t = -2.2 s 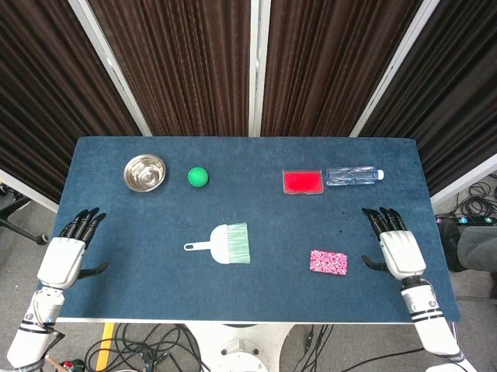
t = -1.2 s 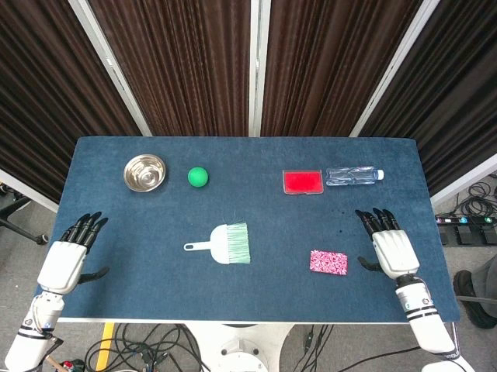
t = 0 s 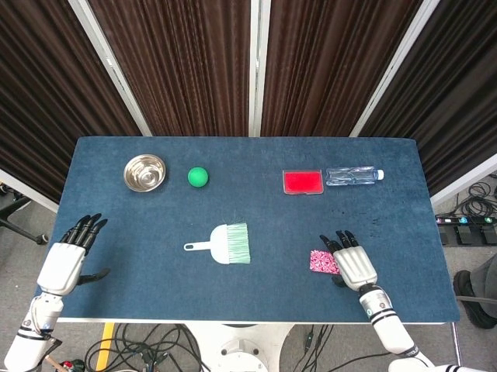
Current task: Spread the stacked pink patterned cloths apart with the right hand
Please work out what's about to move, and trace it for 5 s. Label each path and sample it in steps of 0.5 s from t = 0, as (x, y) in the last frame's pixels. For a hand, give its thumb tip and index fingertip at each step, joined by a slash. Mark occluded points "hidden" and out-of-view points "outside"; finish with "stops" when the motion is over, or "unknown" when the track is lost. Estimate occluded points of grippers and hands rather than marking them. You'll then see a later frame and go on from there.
pink patterned cloth: (328, 262) (328, 262) (328, 262) (328, 262) (328, 262) (328, 261) (329, 255) (327, 238) (322, 223) (317, 220) (317, 221)
left robot hand: (109, 270)/(107, 220) (106, 271)/(103, 221) (104, 272)/(101, 223) stops
right robot hand: (332, 277)/(320, 236) (328, 276)/(316, 236) (326, 274)/(315, 234) (326, 274)/(317, 245) (326, 273)/(319, 248) (326, 272)/(320, 248) (327, 267)/(321, 242) (326, 250)/(319, 225) (321, 235)/(314, 210) (317, 232)/(310, 208) (317, 235)/(308, 209)

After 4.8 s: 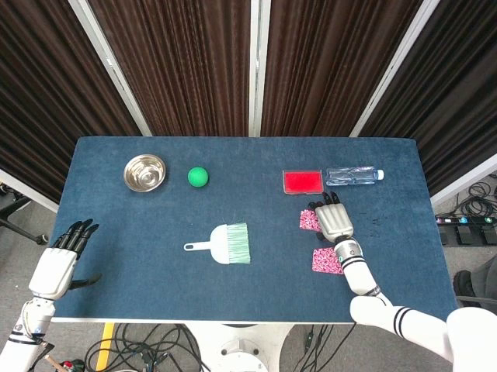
pink patterned cloth: (329, 260) (329, 260) (329, 260) (329, 260) (329, 260) (329, 260) (328, 260) (329, 259) (334, 257) (369, 248) (383, 258)
right robot hand: (317, 233)/(309, 208) (316, 238)/(307, 209) (332, 271)/(320, 241) (332, 274)/(318, 240) (329, 274)/(317, 241) (328, 274)/(318, 247) (327, 272)/(319, 248) (328, 271)/(320, 247) (332, 267)/(325, 243) (367, 260)/(364, 235) (379, 270)/(378, 246)

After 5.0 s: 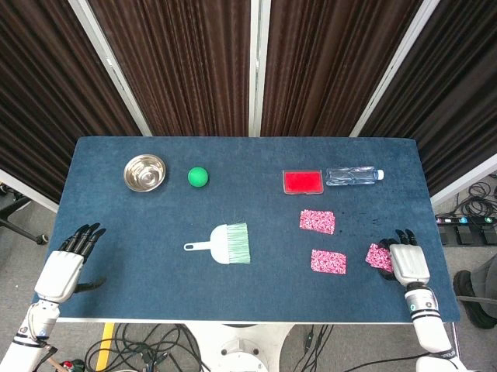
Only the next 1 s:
right robot hand: (379, 270)/(378, 246) (377, 271)/(375, 235) (377, 262)/(377, 221)

